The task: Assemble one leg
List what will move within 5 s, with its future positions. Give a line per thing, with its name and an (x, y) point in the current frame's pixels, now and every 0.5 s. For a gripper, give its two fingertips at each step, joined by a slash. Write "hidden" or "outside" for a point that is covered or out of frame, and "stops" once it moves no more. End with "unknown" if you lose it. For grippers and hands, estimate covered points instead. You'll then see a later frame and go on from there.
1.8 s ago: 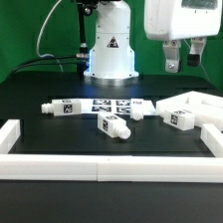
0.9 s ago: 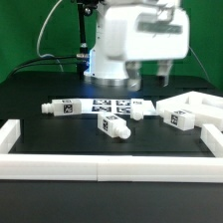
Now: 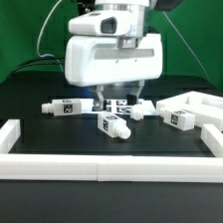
white table leg with tags: (113, 125) (113, 125) (113, 125) (112, 126) (92, 127) (84, 129) (79, 129) (77, 130) stops
gripper: (102, 110)/(128, 105) (102, 117)/(129, 111) (104, 129)/(131, 122) (104, 130)/(121, 126) (92, 129)/(104, 126) (71, 132)/(85, 130) (83, 117)/(112, 112) (113, 97)/(145, 95) (135, 93)/(165, 92) (179, 89)/(204, 87) (198, 103)/(218, 99)

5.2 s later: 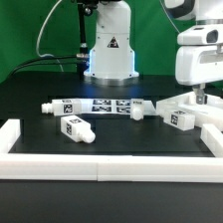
white square tabletop: (202, 110) (202, 110) (202, 110) (202, 110) (202, 110) (205, 110) (200, 106) (189, 72) (173, 70) (170, 72) (169, 77)
gripper: (204, 103)/outside (201, 110)/(220, 105) (203, 117)/(220, 112) (202, 119)/(217, 114) (198, 121)/(211, 114) (203, 118)/(207, 116) (198, 112)/(200, 111) (183, 75)/(185, 74) (153, 72)/(155, 72) (148, 75)/(150, 75) (130, 80)/(133, 80)

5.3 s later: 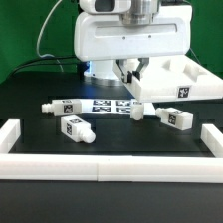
white square tabletop: (168, 79) (165, 96) (161, 113) (161, 133) (165, 142) (169, 145) stops
gripper: (130, 81)/(133, 81) (112, 110)/(116, 110) (112, 115)/(115, 115) (110, 135)/(113, 135) (109, 147)/(112, 148) (119, 147)/(122, 148) (111, 147)/(131, 148) (131, 101)/(169, 103) (145, 103)/(182, 104) (173, 102)/(203, 100) (185, 107)/(211, 104)

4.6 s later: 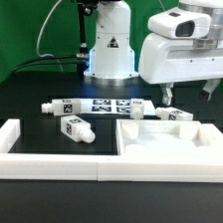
white table leg with tags: (175, 118) (175, 118) (175, 118) (175, 118) (175, 118) (175, 118) (175, 118) hidden hidden (170, 88) (170, 90)
gripper: (173, 103)/(201, 100) (185, 107)/(210, 104) (171, 100)/(195, 98) (168, 99)/(193, 98) (170, 104)/(196, 105) (175, 108)/(199, 106) (175, 110)/(199, 107) (170, 120)/(193, 116) (174, 119)/(187, 117) (174, 97)/(186, 97) (161, 82)/(176, 82)

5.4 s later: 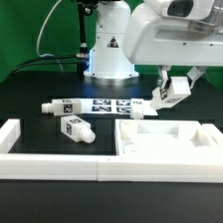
white table leg with tags: (171, 93) (177, 95) (183, 96) (190, 99) (208, 109) (208, 117) (211, 126) (212, 131) (212, 132) stops
gripper: (167, 86)/(182, 86) (179, 79)/(196, 77) (175, 79)/(193, 80) (177, 86)/(195, 87) (197, 92)/(214, 92) (197, 98)/(214, 98) (204, 108)/(221, 108) (203, 116)/(220, 116) (199, 118)/outside (189, 113)/outside (202, 122)/outside

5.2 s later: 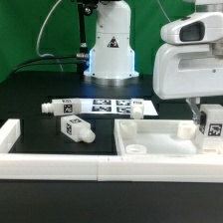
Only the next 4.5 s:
gripper: (201, 124)/outside (206, 124)/outside (202, 125)/(220, 128) (202, 124)/(214, 129) (193, 122)/outside (191, 124)/outside (201, 123)/outside (203, 122)/outside (206, 121)/(220, 125) (198, 119)/outside

